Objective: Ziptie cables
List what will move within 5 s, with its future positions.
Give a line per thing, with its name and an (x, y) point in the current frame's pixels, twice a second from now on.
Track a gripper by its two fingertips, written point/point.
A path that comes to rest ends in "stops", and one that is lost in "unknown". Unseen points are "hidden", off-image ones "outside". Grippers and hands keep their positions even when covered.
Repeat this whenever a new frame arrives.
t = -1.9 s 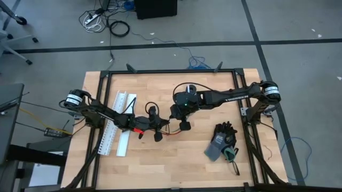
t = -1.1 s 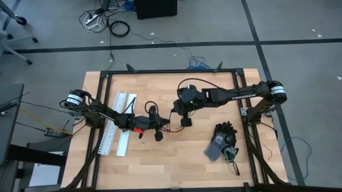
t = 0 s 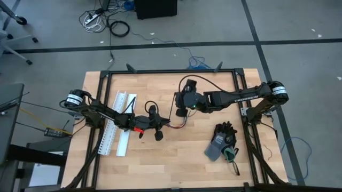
black zip tie: (171, 111) (172, 108) (171, 107) (170, 112) (168, 113) (170, 111) (172, 110) (172, 110) (173, 111) (174, 114) (176, 124)
robot's left gripper: (170, 122)/(170, 122) (170, 121)/(170, 122) (170, 121)/(170, 122) (170, 121)/(170, 121) (167, 117)/(167, 117) (166, 116)/(166, 116) (166, 117)/(166, 117) (167, 117)/(167, 117) (167, 117)/(167, 117) (168, 121)/(168, 121) (172, 122)/(172, 122)
robot's right gripper: (175, 91)/(175, 91) (177, 84)/(177, 84) (178, 81)/(178, 81) (173, 102)/(173, 101) (192, 112)/(194, 106) (204, 114)/(207, 109) (198, 112)/(199, 108) (197, 111)/(198, 108) (199, 110)/(199, 110) (208, 92)/(208, 92) (203, 95)/(203, 95)

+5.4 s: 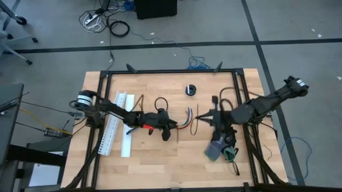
black zip tie: (177, 132) (175, 129) (174, 126) stops
black zip tie: (194, 124) (185, 132) (178, 132) (175, 121) (174, 124) (174, 124) (165, 119) (154, 113) (143, 107) (136, 113) (132, 119)
robot's left gripper: (177, 124)/(178, 126) (173, 129)/(171, 132) (172, 131)/(170, 133) (172, 128)/(170, 130) (173, 126)/(171, 128) (173, 126)/(172, 127) (173, 125)/(173, 125) (167, 125)/(167, 125) (146, 114)/(146, 114) (137, 122)/(137, 122) (133, 127)/(133, 127)
robot's right gripper: (195, 118)/(195, 118) (187, 126)/(187, 126) (180, 128)/(180, 128) (176, 116)/(176, 116) (175, 120)/(175, 120) (175, 120)/(175, 120) (176, 117)/(176, 115) (185, 115)/(189, 107) (175, 118)/(176, 109) (157, 90)/(158, 84) (154, 114)/(154, 109)

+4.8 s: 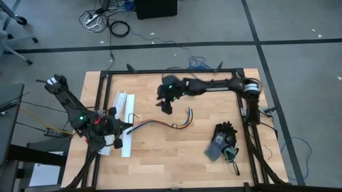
multicolored cable bundle: (165, 124) (165, 124) (166, 123) (170, 117) (176, 107) (167, 106) (168, 103) (167, 103) (165, 109) (163, 116) (161, 121)
black zip tie: (174, 126) (174, 126) (174, 125) (178, 123) (194, 108) (198, 105) (205, 103) (209, 107) (199, 110) (189, 113) (180, 115)
black zip tie: (132, 118) (133, 121) (134, 121) (133, 119) (134, 118) (141, 122) (143, 119) (145, 119) (146, 120) (148, 121) (149, 122)
robot's left gripper: (133, 125)/(133, 125) (134, 128)/(134, 128) (135, 129)/(135, 129) (135, 127)/(135, 127) (137, 124)/(137, 124) (144, 128)/(144, 128) (147, 126)/(147, 126) (149, 126)/(149, 126) (149, 124)/(149, 124) (151, 129)/(151, 129) (151, 129)/(151, 129)
robot's right gripper: (156, 106)/(156, 101) (155, 125)/(155, 118) (160, 121)/(161, 117) (168, 114)/(168, 113) (176, 103)/(176, 102) (168, 104)/(168, 104) (169, 101)/(169, 100) (167, 102)/(168, 101) (169, 112)/(169, 112) (161, 122)/(161, 121) (161, 116)/(162, 116)

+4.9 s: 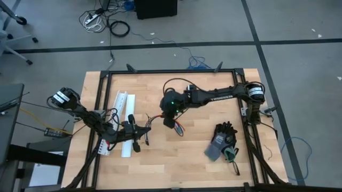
multicolored cable bundle: (161, 121) (160, 123) (159, 126) stops
black zip tie: (181, 115) (178, 116) (176, 117) stops
black zip tie: (149, 122) (149, 123) (149, 123) (150, 124) (150, 124) (150, 123) (150, 123) (150, 124) (151, 125) (152, 129) (151, 129)
robot's left gripper: (151, 130)/(151, 130) (152, 129)/(152, 129) (153, 132)/(153, 132) (153, 130)/(153, 130) (153, 130)/(153, 130) (153, 130)/(153, 130) (153, 130)/(153, 130) (153, 132)/(153, 132) (153, 132)/(154, 137) (149, 130)/(150, 134) (150, 125)/(152, 129)
robot's right gripper: (161, 116)/(161, 115) (160, 123)/(160, 123) (160, 127)/(161, 123) (151, 129)/(150, 119) (150, 125)/(150, 115) (149, 124)/(149, 114) (148, 120)/(148, 116) (150, 118)/(150, 118) (151, 119)/(151, 119) (151, 124)/(151, 124) (151, 127)/(151, 127)

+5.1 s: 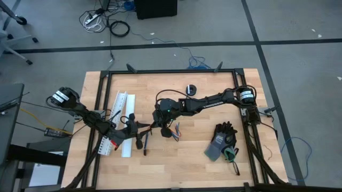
black zip tie: (151, 129) (151, 129) (151, 128) (150, 127) (149, 125) (149, 124) (151, 125) (148, 125) (146, 126) (143, 126) (141, 127)
robot's left gripper: (151, 126)/(152, 130) (151, 125)/(152, 127) (152, 126)/(152, 126) (150, 124)/(151, 127) (150, 123)/(151, 125) (150, 126)/(151, 128) (149, 126)/(151, 133) (144, 126)/(145, 131) (143, 121)/(145, 127) (142, 120)/(145, 125) (142, 120)/(144, 123)
robot's right gripper: (150, 127)/(150, 127) (150, 126)/(150, 126) (148, 125)/(148, 125) (148, 124)/(148, 124) (148, 121)/(148, 121) (150, 121)/(150, 121) (153, 124)/(153, 124) (147, 123)/(147, 123) (144, 124)/(144, 124) (141, 122)/(141, 122) (141, 122)/(141, 122)

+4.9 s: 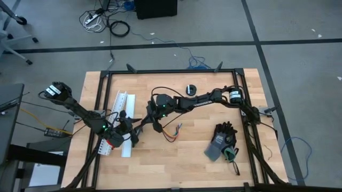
multicolored cable bundle: (157, 127) (157, 127) (157, 127) (157, 128) (157, 128) (157, 127) (157, 127) (157, 129) (151, 124) (141, 125) (129, 128)
black zip tie: (176, 118) (176, 118) (176, 119) (176, 121) (174, 127) (175, 127) (176, 127) (178, 135) (183, 140) (175, 138) (163, 135)
black zip tie: (141, 127) (141, 126) (141, 124) (141, 121) (141, 116) (142, 109) (142, 106) (146, 126) (154, 131) (146, 125) (134, 116)
robot's left gripper: (142, 120)/(144, 124) (143, 122)/(143, 123) (142, 122)/(142, 122) (142, 122)/(142, 122) (142, 122)/(142, 122) (142, 122)/(142, 122) (142, 122)/(142, 122) (145, 125)/(145, 125) (148, 121)/(148, 121) (139, 112)/(139, 112) (125, 123)/(125, 123)
robot's right gripper: (141, 122)/(141, 122) (141, 122)/(141, 122) (141, 119)/(141, 119) (141, 114)/(141, 114) (142, 105)/(142, 105) (143, 93)/(143, 93) (143, 85)/(144, 85) (152, 80)/(152, 80) (173, 95)/(173, 93) (175, 102)/(175, 101) (151, 96)/(150, 93)

